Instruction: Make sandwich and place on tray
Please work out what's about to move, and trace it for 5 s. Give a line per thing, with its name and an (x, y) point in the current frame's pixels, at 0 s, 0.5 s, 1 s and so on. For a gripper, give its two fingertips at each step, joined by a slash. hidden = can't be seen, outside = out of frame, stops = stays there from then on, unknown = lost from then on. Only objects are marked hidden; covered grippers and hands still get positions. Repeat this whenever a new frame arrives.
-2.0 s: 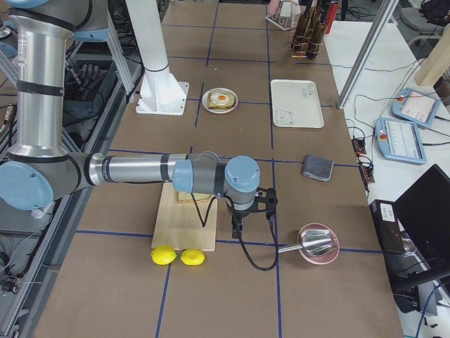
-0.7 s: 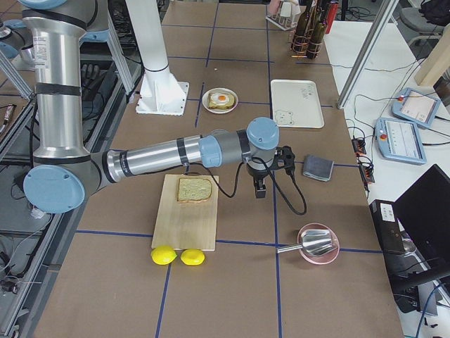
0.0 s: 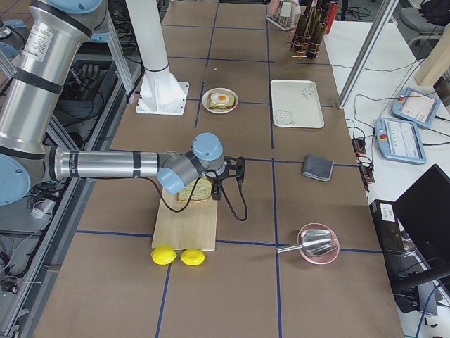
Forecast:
bread slice: (194, 189) (194, 189) (194, 189) (194, 189) (194, 189) (194, 189) (199, 171) (208, 140) (217, 112) (225, 91) (223, 94)
robot's left gripper: outside/(264, 5) (273, 7)/(266, 10) (271, 15)/(265, 17) (271, 20)/(265, 23) stops
robot's right gripper: (221, 174)/(220, 195) (210, 176)/(209, 197) (201, 182)/(199, 201) (196, 188)/(195, 206) (193, 193)/(192, 206) (193, 198)/(192, 200) (195, 185)/(195, 186) (207, 144)/(207, 145) (226, 105)/(226, 106) (223, 92)/(223, 93) (222, 96)/(222, 97)

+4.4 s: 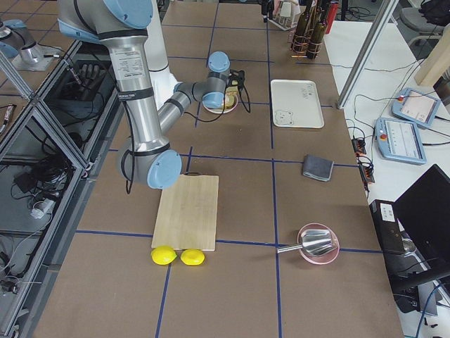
bread slice: (225, 90) (224, 94) stops
robot's left gripper: (270, 20)/(265, 23) (270, 21)/(265, 23) (270, 21)/(265, 23) (268, 26)/(264, 29) (258, 43)/(255, 47) (243, 62)/(242, 68) (228, 77)/(226, 82) (222, 85)/(221, 89) (219, 89)/(218, 92) stops
robot's right gripper: (224, 92)/(224, 93) (222, 95)/(222, 96) (221, 98)/(220, 99) (222, 97)/(220, 105) (230, 100)/(228, 113) (242, 110)/(243, 122) (250, 120)/(254, 134) (252, 126)/(256, 140) stops

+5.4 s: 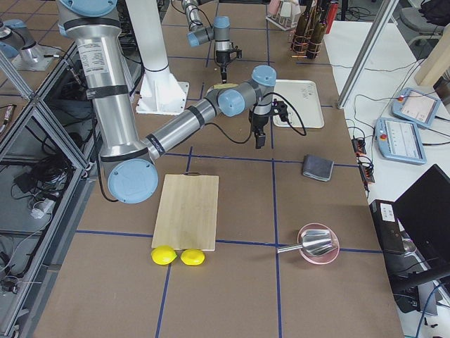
bread slice: (225, 91) (247, 90) (269, 89) (291, 88) (296, 91) stops
white plate with egg toast: (224, 96) (246, 95) (268, 95) (290, 94) (295, 97) stops
robot's left gripper: (224, 86)/(224, 86) (240, 78)/(241, 79) (265, 82)/(266, 82) (278, 85)/(279, 85) (282, 88)/(282, 88) (281, 88)/(286, 89) (271, 75)/(280, 78) (269, 49)/(271, 55) (274, 24)/(271, 32) outside/(273, 6) outside/(268, 2)
robot's right gripper: (253, 132)/(258, 148) (254, 147)/(260, 164) (253, 182)/(260, 203) (251, 199)/(257, 223) (252, 200)/(257, 224) (252, 200)/(257, 224) (251, 201)/(256, 225) (249, 205)/(253, 230) (249, 209)/(252, 234) (246, 211)/(249, 237) (247, 211)/(249, 237)

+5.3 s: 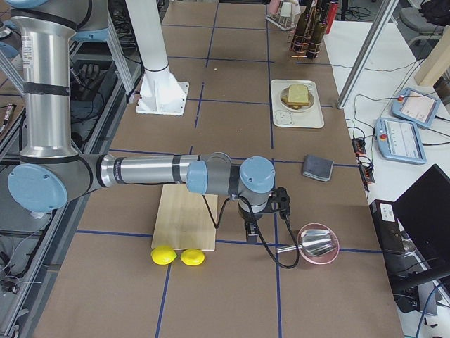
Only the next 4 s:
robot's left gripper: outside/(266, 3) outside outside stops
robot's right gripper: (247, 212)/(249, 237) (246, 217)/(247, 243) (246, 219)/(246, 245) (242, 220)/(242, 246) (245, 215)/(245, 240) (249, 211)/(249, 236) (249, 211)/(250, 236) (251, 210)/(252, 235) (257, 207)/(259, 232)

